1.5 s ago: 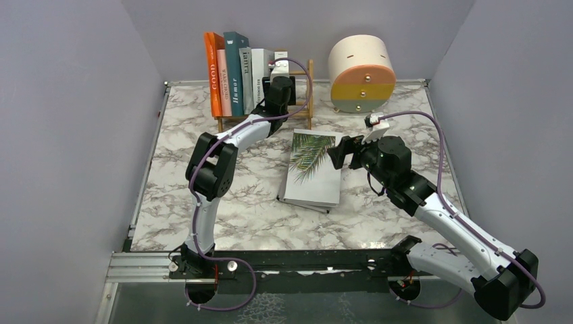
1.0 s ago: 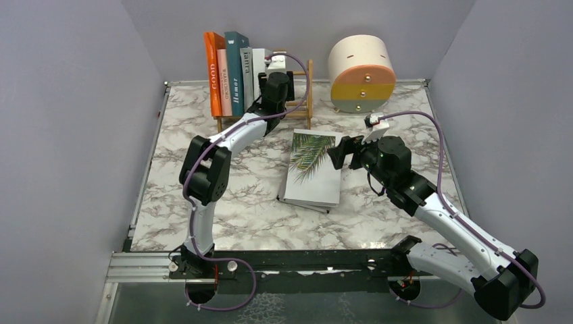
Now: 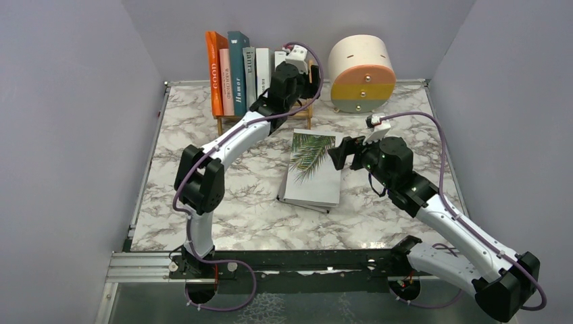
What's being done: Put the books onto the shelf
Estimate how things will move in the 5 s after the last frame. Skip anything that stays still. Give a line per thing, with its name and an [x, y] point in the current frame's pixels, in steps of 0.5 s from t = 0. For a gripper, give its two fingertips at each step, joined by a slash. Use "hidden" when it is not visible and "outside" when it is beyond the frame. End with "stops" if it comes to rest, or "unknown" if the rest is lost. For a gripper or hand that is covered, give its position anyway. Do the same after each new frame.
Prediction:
grey and white book: [309, 173] [309, 173] [309, 173] [309, 173] [309, 173] [309, 173] [309, 173] [309, 173] [310, 173] [320, 173] [325, 173]
robot's left gripper: [303, 78]/[320, 81] [294, 89]/[309, 90] [283, 90]/[299, 91] [291, 90]/[306, 91] [294, 107]/[310, 109] [278, 160]/[294, 161] [278, 163]/[295, 163] [279, 167]/[294, 166] [286, 171]/[298, 170] [296, 176]/[307, 176] [301, 178]/[310, 177]
robot's right gripper: [330, 149]/[353, 143] [331, 149]/[355, 143] [331, 149]/[355, 143] [330, 150]/[353, 145] [330, 158]/[353, 156] [325, 173]/[346, 172] [322, 176]/[340, 174] [319, 175]/[335, 174] [318, 174]/[334, 173] [324, 174]/[340, 172] [325, 177]/[341, 175]

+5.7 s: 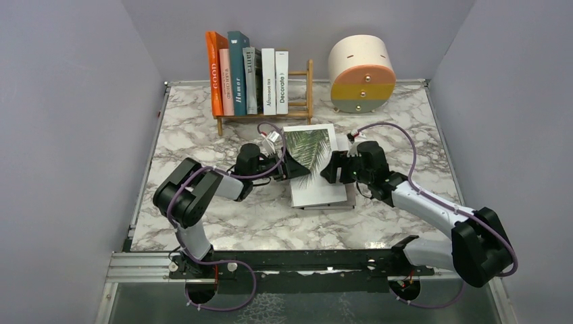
palm leaf book: [315, 166] [316, 149] [318, 132] [303, 91] [290, 57] [288, 59] [288, 62] [293, 69] [292, 72] stops
robot's left gripper: [302, 173]/[310, 171] [306, 167]/[309, 166] [310, 150]/[314, 150] [298, 85]/[306, 87] [283, 73]/[293, 74] [281, 73]/[291, 73] [279, 71]/[288, 72] [285, 77]/[294, 78] [284, 82]/[293, 83] [282, 81]/[291, 82] [279, 81]/[293, 82]
robot's right gripper: [321, 173]/[336, 170] [320, 170]/[335, 167] [324, 160]/[345, 156] [338, 153]/[362, 150] [337, 155]/[360, 153] stops

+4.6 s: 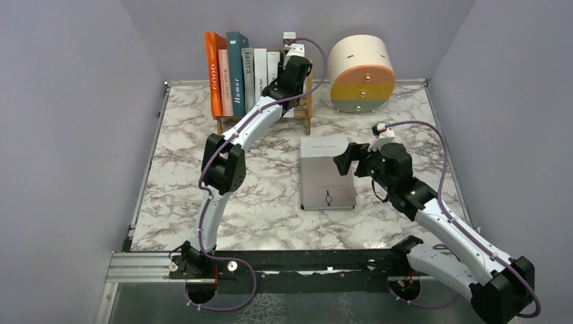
robot's left gripper: [282, 81]/[290, 82] [279, 81]/[294, 82] [278, 73]/[294, 74] [273, 85]/[290, 86] [280, 141]/[295, 143] [289, 159]/[305, 160] [294, 172]/[310, 172] [298, 175]/[313, 174] [300, 173]/[314, 173] stops
robot's right gripper: [335, 157]/[359, 155] [335, 157]/[359, 155] [335, 157]/[358, 155] [331, 161]/[354, 159] [332, 164]/[356, 164] [338, 165]/[361, 167] [335, 170]/[356, 172] [334, 172]/[351, 174] [333, 174]/[347, 176] stops

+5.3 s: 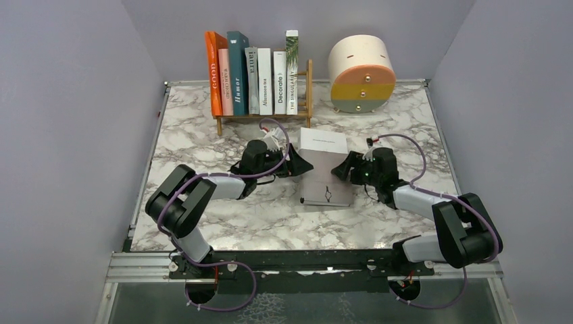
grey and white book: [325, 166] [327, 160] [330, 160] [333, 159] [333, 160] [332, 161] [333, 164] [335, 169] [338, 174] stops
robot's left gripper: [302, 167]/[314, 166] [307, 154]/[317, 152] [314, 139]/[322, 139] [328, 154]/[334, 154] [326, 154]/[333, 154] [324, 152]/[332, 150] [325, 157]/[333, 155] [323, 173]/[330, 170] [321, 178]/[327, 176] stops
robot's right gripper: [331, 170]/[344, 173] [333, 168]/[345, 172] [328, 173]/[338, 177] [325, 171]/[335, 173] [326, 167]/[337, 168] [328, 153]/[339, 153] [327, 150]/[339, 150] [331, 158]/[344, 158] [335, 152]/[354, 156] [343, 161]/[364, 169] [345, 166]/[364, 174]

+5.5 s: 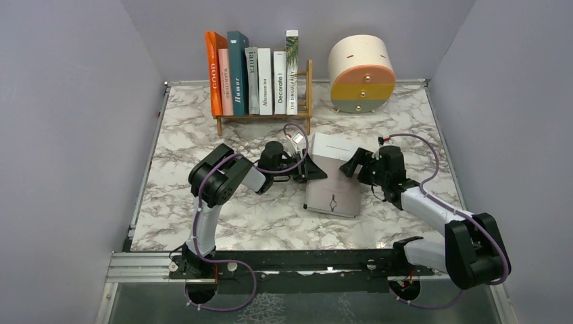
grey and white book: [335, 175] [336, 173] [338, 167] [324, 123] [311, 79] [302, 55] [302, 63] [301, 68] [300, 72] stops
robot's left gripper: [322, 177]/[327, 175] [324, 175]/[329, 174] [327, 171]/[331, 171] [323, 146]/[329, 147] [304, 87]/[312, 88] [297, 75]/[306, 76] [293, 74]/[301, 75] [297, 77]/[304, 78] [294, 75]/[301, 75] [294, 80]/[301, 80] [287, 80]/[304, 80]
robot's right gripper: [341, 167]/[357, 173] [341, 167]/[358, 172] [343, 163]/[359, 167] [347, 155]/[366, 159] [348, 160]/[368, 164] [346, 162]/[365, 166] stops

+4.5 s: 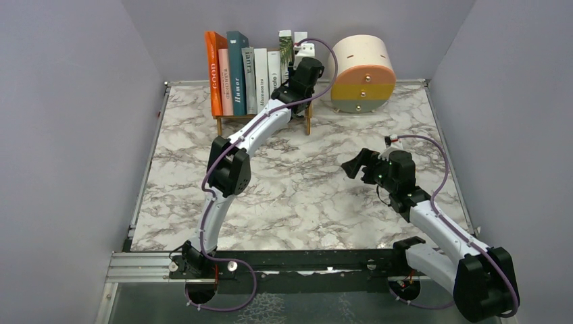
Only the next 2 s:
robot's left gripper: [294, 80]/[301, 80] [287, 80]/[304, 80] [296, 65]/[319, 66] [256, 110]/[290, 112] [243, 106]/[278, 107]

